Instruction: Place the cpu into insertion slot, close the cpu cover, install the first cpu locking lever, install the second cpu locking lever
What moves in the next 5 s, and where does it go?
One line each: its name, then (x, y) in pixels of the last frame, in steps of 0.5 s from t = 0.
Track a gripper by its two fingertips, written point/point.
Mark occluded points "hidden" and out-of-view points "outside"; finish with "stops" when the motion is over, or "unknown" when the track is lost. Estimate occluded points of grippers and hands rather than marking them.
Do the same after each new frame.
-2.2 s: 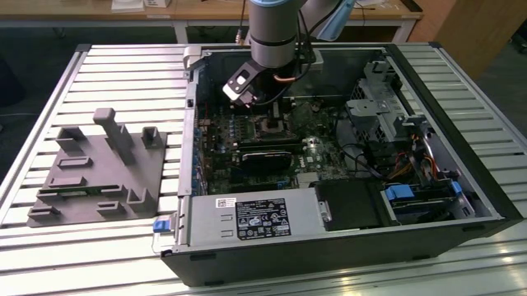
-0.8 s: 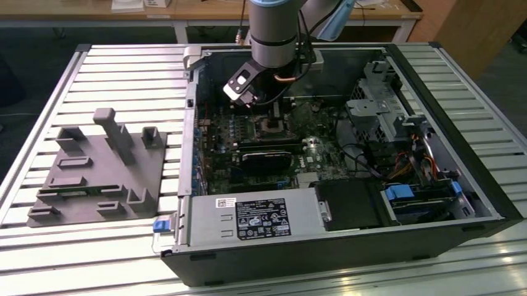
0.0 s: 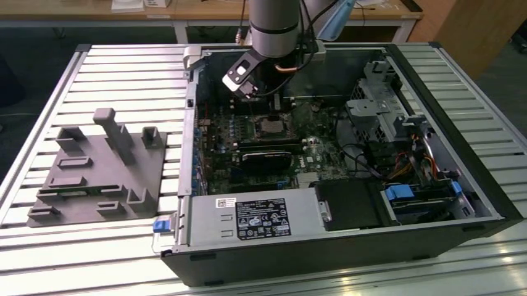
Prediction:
gripper: (274, 125)/(274, 125) (275, 121)/(275, 121) (275, 119)/(275, 119) (275, 119)/(275, 119) (275, 119)/(275, 119) (275, 118)/(275, 118) (276, 116)/(276, 116) (276, 115)/(276, 115) (276, 113)/(276, 112) stops

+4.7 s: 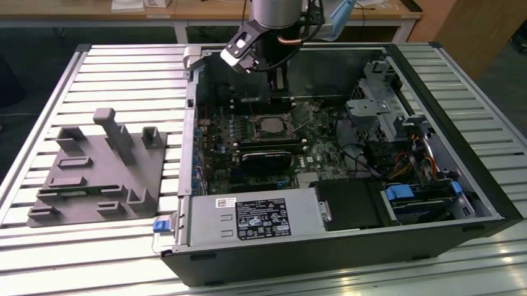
gripper: (277, 109)/(276, 109) (277, 109)/(277, 109) (279, 109)/(279, 109) (284, 109)/(284, 109) (289, 109)/(289, 108) (296, 108)/(296, 108) (304, 108)/(304, 108) (312, 108)/(312, 107) (317, 109)/(317, 108) (320, 111)/(320, 110) (321, 113)/(321, 113)

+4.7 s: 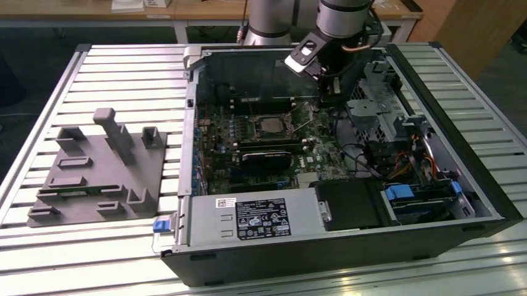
metal cpu locking lever: (303, 125) (303, 125) (303, 125) (303, 125) (303, 125) (303, 124) (302, 123) (300, 122) (296, 121) (293, 120) (291, 121)
gripper: (321, 112)/(321, 111) (321, 114)/(321, 114) (320, 117)/(320, 117) (319, 118)/(319, 118) (317, 118)/(317, 118) (314, 118)/(314, 118) (313, 119)/(313, 118) (309, 119)/(309, 119) (304, 119)/(304, 119) (298, 119)/(298, 119) (294, 119)/(294, 119)

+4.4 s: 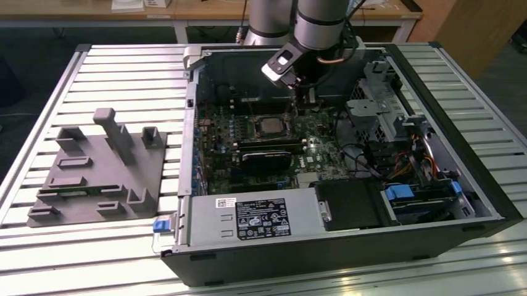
metal cpu locking lever: (294, 120) (291, 121) (289, 121) (287, 122) (284, 123) (283, 123) stops
gripper: (299, 119)/(299, 119) (295, 119)/(295, 119) (292, 119)/(292, 119) (289, 120)/(289, 120) (280, 122)/(280, 122) (277, 124)/(277, 124) stops

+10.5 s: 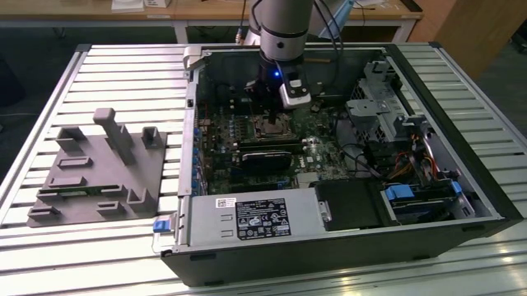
gripper: (274, 126)/(273, 126) (273, 126)/(273, 126) (273, 126)/(273, 126) (275, 126)/(274, 126) (277, 126)/(277, 126) (274, 127)/(274, 127) (267, 128)/(267, 128) (263, 129)/(263, 129) stops

